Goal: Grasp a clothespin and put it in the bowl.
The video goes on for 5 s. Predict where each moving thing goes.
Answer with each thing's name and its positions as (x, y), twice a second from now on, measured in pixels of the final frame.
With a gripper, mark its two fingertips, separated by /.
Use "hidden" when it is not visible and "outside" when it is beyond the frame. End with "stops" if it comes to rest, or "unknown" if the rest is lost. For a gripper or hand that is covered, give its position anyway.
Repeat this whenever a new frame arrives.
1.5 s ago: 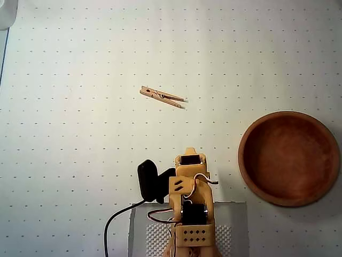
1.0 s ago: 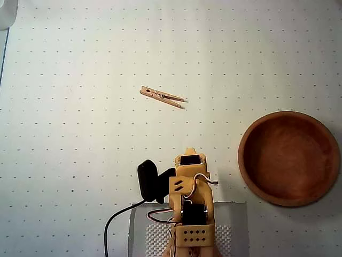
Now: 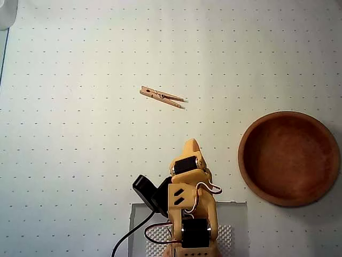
gripper: (192, 140)/(192, 140) (194, 130)/(194, 130) (195, 148)/(195, 148) (197, 138)/(197, 138) (185, 116)/(185, 116) (183, 103)/(183, 103) (196, 99)/(196, 99) (196, 97)/(196, 97) (187, 96)/(187, 97) (198, 84)/(198, 84) (188, 83)/(188, 83)

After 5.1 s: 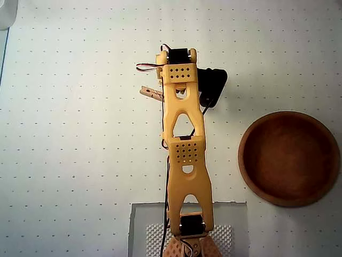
gripper: (181, 82)/(181, 82) (172, 83)/(172, 83) (158, 79)/(149, 91) (153, 79)/(143, 94) (153, 86)/(143, 100) (152, 91)/(143, 105) (160, 91)/(151, 104) (160, 91)/(157, 96) (160, 90)/(157, 94) (157, 59)/(154, 64) (188, 65)/(182, 69)

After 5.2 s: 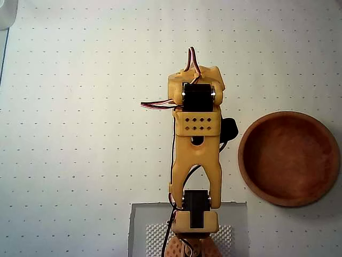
gripper: (198, 78)/(191, 80) (231, 110)/(224, 110) (246, 140)/(239, 139) (263, 158)/(257, 155) (291, 162)/(286, 159) (297, 160)/(291, 157) (284, 162)/(279, 159) (285, 161)/(280, 158) (288, 162)/(271, 152) (284, 121)/(281, 120) (223, 86)/(223, 86)

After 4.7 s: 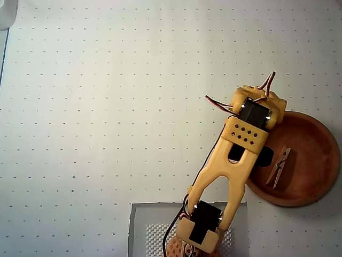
gripper: (263, 101)/(263, 101) (192, 78)/(192, 78) (188, 65)/(188, 65) (193, 85)/(193, 85) (191, 119)/(191, 119) (185, 136)/(185, 136) (186, 150)/(186, 150) stops

